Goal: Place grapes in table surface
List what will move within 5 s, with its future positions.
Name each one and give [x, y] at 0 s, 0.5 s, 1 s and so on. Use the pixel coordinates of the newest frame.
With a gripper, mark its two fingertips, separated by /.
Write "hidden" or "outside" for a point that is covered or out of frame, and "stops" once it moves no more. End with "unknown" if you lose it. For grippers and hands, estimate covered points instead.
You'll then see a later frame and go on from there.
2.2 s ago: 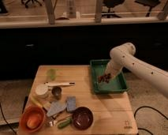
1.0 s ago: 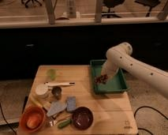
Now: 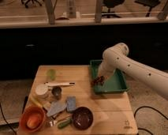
bunch of dark red grapes: [98, 81] [96, 82] [93, 82] [91, 83] [90, 84] [89, 84] [88, 84] [87, 84] [86, 83] stops
robot's right gripper: [103, 80]/[101, 79] [100, 80]/[99, 80] [97, 81]/[96, 80] [95, 82]/[93, 81] [94, 82]/[92, 82] [93, 82]/[91, 82] [92, 82]/[90, 82] [91, 82]/[89, 81] [90, 82]/[88, 81] [89, 81]/[88, 81] [89, 81]/[87, 81]

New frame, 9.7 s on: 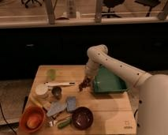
bunch of dark red grapes: [85, 84] [85, 83] [86, 83] [86, 82] [86, 82] [86, 82] [85, 82] [82, 85] [81, 87] [79, 88] [78, 89]
robot's right gripper: [88, 82]/[87, 82] [89, 82]/[87, 82] [89, 81]/[87, 81] [89, 81]/[88, 81] [90, 81]/[88, 80] [90, 80]/[89, 80] [88, 82]/[86, 81] [86, 84]/[84, 84] [84, 85]/[82, 85] [82, 87]/[80, 86] [85, 88]/[75, 87]

